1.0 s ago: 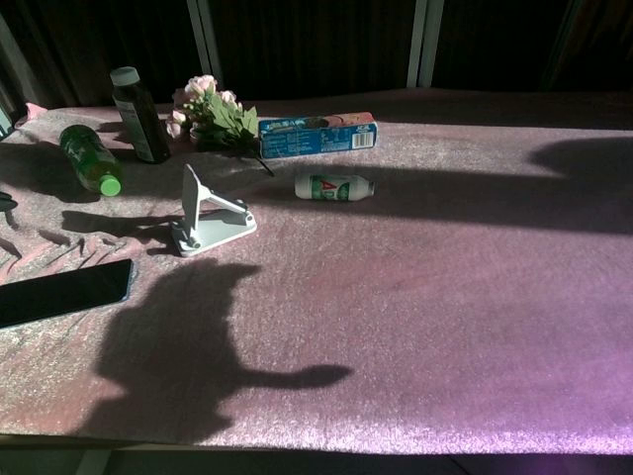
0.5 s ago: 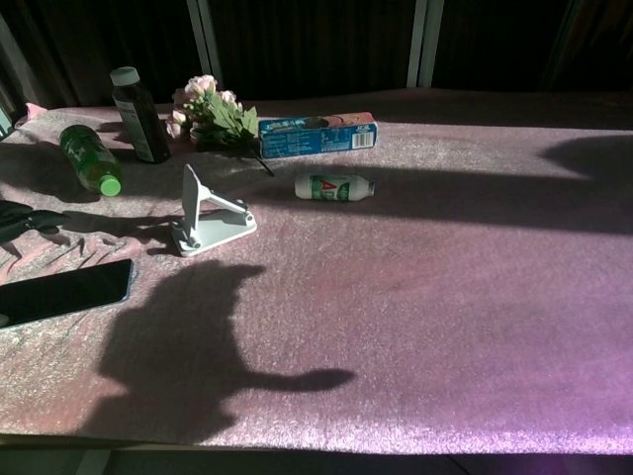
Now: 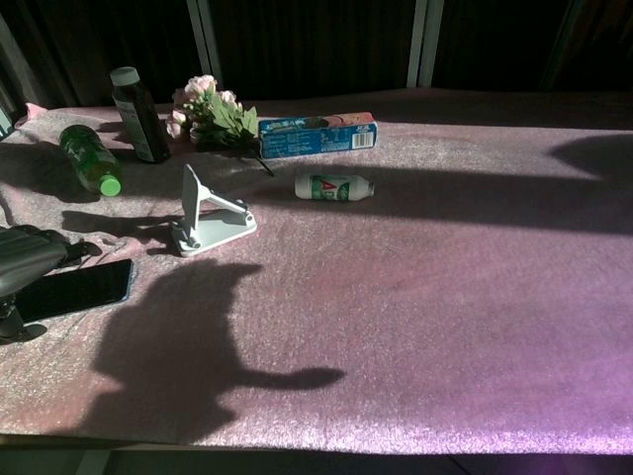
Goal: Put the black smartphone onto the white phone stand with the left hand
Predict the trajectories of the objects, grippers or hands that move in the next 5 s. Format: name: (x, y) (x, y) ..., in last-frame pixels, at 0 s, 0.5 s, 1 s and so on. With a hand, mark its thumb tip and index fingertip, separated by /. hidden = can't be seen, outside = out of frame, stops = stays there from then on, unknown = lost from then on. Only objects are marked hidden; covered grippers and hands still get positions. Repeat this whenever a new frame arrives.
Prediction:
black smartphone: (55, 295) (55, 294) (59, 292) (53, 235) (101, 141) (144, 143) (166, 149) (182, 168) (187, 175) (191, 179) (192, 179)
left robot hand: (46, 330)/(101, 251) (57, 320)/(100, 260) (60, 316)/(103, 260) (51, 261)/(83, 198) (105, 155)/(100, 111) (150, 155)/(142, 117) (173, 161)/(162, 125) (188, 181)/(177, 146) (192, 188)/(183, 153) (196, 195)/(186, 157) (198, 194)/(188, 158)

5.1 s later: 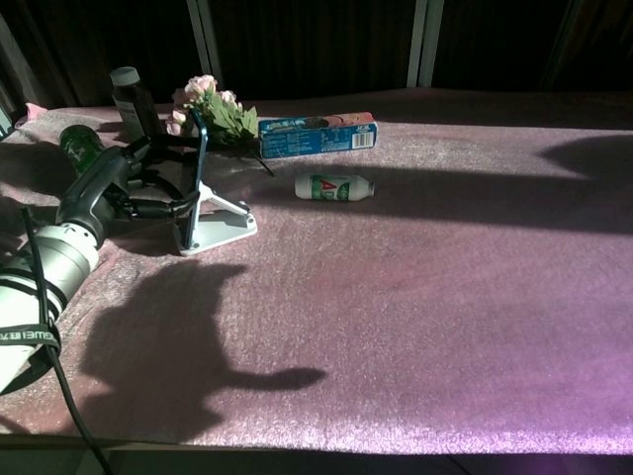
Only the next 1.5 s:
left robot hand: (198, 194)/(188, 158) (198, 195)/(188, 158) (198, 198)/(181, 142) (107, 218)/(111, 127)

